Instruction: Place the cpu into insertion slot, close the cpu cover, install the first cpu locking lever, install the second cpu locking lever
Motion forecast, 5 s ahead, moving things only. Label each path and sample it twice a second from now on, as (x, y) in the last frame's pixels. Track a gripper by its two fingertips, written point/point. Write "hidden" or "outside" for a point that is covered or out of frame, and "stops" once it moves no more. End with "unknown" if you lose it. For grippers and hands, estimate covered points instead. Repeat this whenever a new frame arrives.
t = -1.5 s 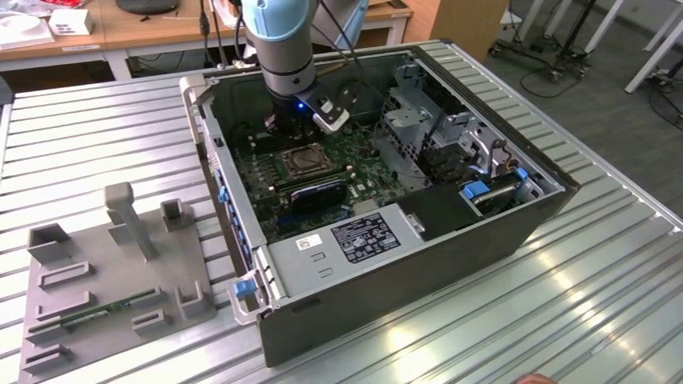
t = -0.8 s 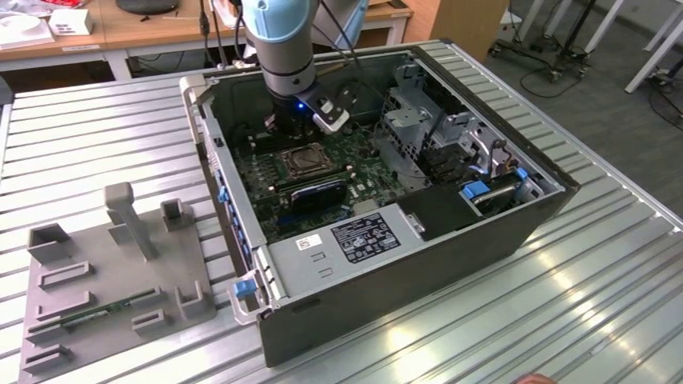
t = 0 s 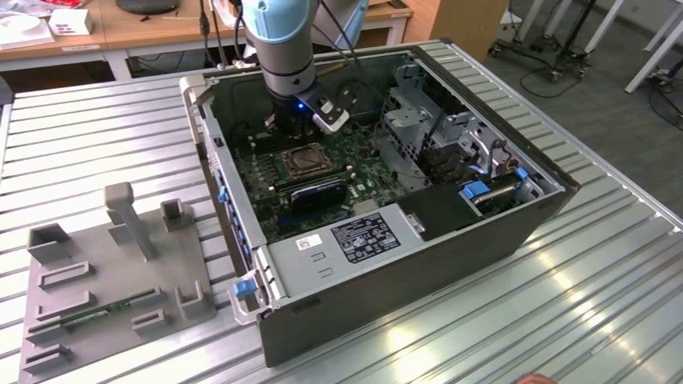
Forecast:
gripper: (305, 142)/(304, 142) (305, 141)/(305, 142) (305, 139)/(305, 139) (305, 137)/(305, 137) (305, 137)/(305, 137) (305, 137)/(305, 137) (302, 139)/(302, 139) (297, 143)/(297, 143) (294, 148)/(293, 148) stops

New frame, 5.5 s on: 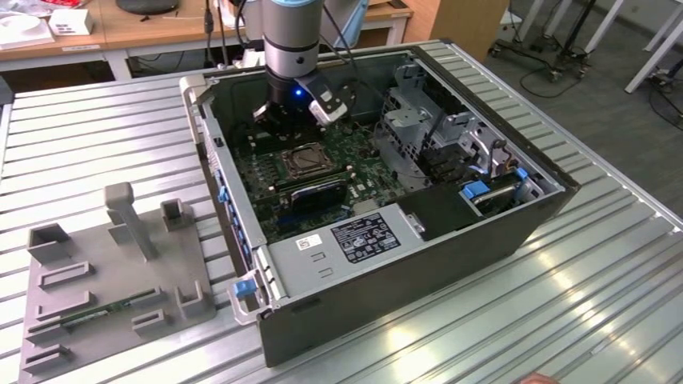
gripper: (291, 147)/(291, 147) (294, 146)/(294, 147) (300, 146)/(299, 146) (304, 147)/(304, 147) stops

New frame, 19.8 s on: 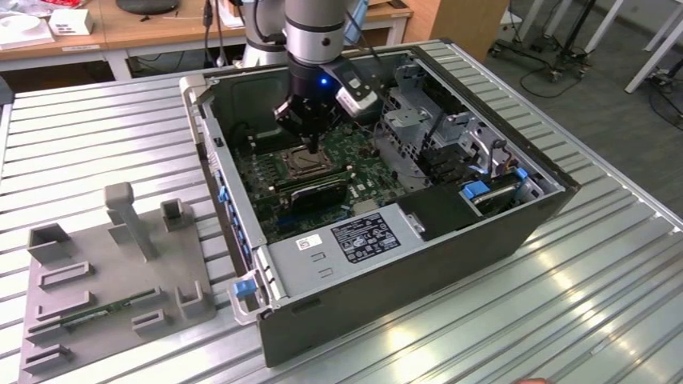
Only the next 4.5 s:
gripper: (313, 151)/(313, 151) (315, 154)/(315, 154) (314, 155)/(314, 155) (313, 156)/(313, 156) (313, 157)/(313, 157) (311, 159)/(311, 159) (309, 160)/(309, 160) (307, 163)/(307, 163) (305, 166)/(305, 166) (304, 168)/(303, 168)

